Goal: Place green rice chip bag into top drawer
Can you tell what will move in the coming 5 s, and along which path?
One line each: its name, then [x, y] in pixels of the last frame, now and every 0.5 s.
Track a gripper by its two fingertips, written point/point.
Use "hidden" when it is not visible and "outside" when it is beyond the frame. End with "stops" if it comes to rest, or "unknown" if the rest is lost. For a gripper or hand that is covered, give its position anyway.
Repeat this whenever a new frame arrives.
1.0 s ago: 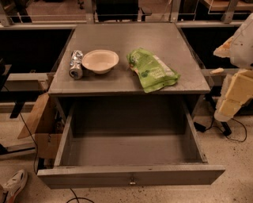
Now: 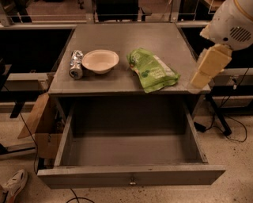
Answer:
green rice chip bag: [153, 71] [153, 71] [153, 71] [153, 71] [153, 71] [153, 71] [153, 70] [153, 69] [155, 69] [157, 68] [159, 67]
robot gripper with yellow fingers: [192, 91]/[201, 34] [163, 74]/[183, 29] [134, 58]/[164, 23] [132, 60]/[162, 23] [132, 68]/[159, 34] [131, 79]/[157, 52] [134, 82]/[155, 61] [140, 80]/[152, 66] [151, 78]/[155, 70] [157, 77]/[161, 69] [162, 76]/[166, 67]

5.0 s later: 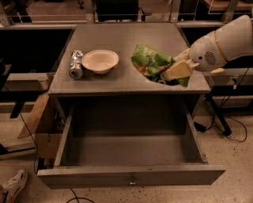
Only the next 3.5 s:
green rice chip bag: [159, 67] [158, 90] [157, 113] [150, 131] [134, 138] [117, 128] [109, 124] [107, 129]
robot gripper with yellow fingers: [162, 76]/[166, 67] [163, 98]/[165, 87] [163, 119]/[163, 107] [158, 136]/[157, 124] [141, 144]/[142, 134] [120, 136]/[122, 127] [111, 133]/[113, 124] [109, 137]/[112, 125]

